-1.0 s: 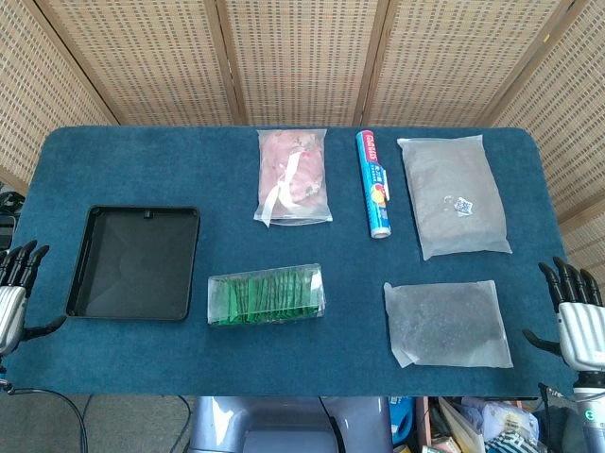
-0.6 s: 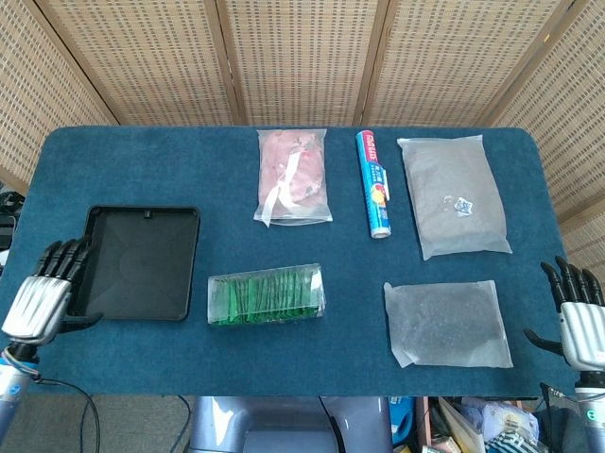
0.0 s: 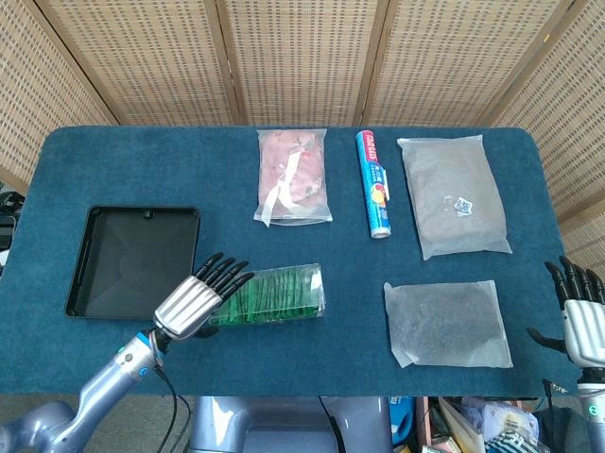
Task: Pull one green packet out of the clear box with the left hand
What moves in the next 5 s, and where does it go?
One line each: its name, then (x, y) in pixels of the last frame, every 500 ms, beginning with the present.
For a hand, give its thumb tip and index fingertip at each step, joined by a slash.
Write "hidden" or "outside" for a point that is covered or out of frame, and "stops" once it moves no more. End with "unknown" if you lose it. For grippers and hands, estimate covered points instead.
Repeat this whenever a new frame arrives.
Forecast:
clear box with hinged lid: (266, 295) (266, 295) (265, 293) (262, 293) (262, 292) (262, 282) (262, 274) stops
left robot hand: (217, 329)/(253, 274) (253, 322)/(290, 267) (255, 305)/(284, 251) (246, 293)/(270, 236) (239, 275)/(257, 217) (233, 254)/(244, 200) (232, 249)/(241, 198) (228, 255)/(238, 209) (219, 286)/(236, 256) (218, 295)/(237, 276) (222, 292)/(238, 277)

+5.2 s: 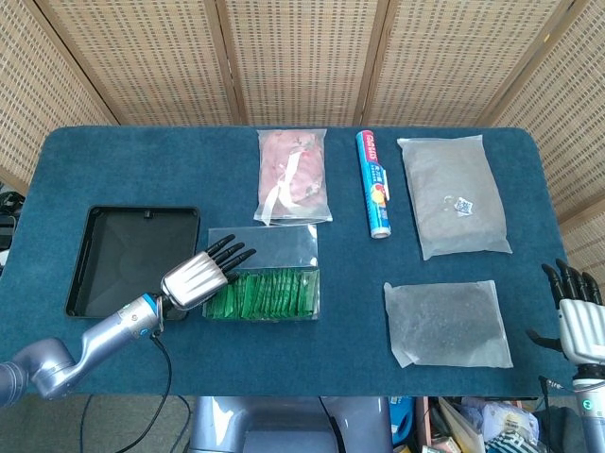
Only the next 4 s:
green packet: (230, 295) (229, 295) (228, 295) (227, 295) (230, 293) (225, 282) (194, 254) (115, 254) (120, 273)
left robot hand: (223, 291)/(238, 277) (228, 286)/(240, 274) (229, 282)/(240, 271) (230, 280)/(240, 271) (233, 277)/(243, 269) (226, 263)/(235, 254) (180, 235)/(188, 220) (92, 237)/(100, 216) (88, 274)/(97, 210)

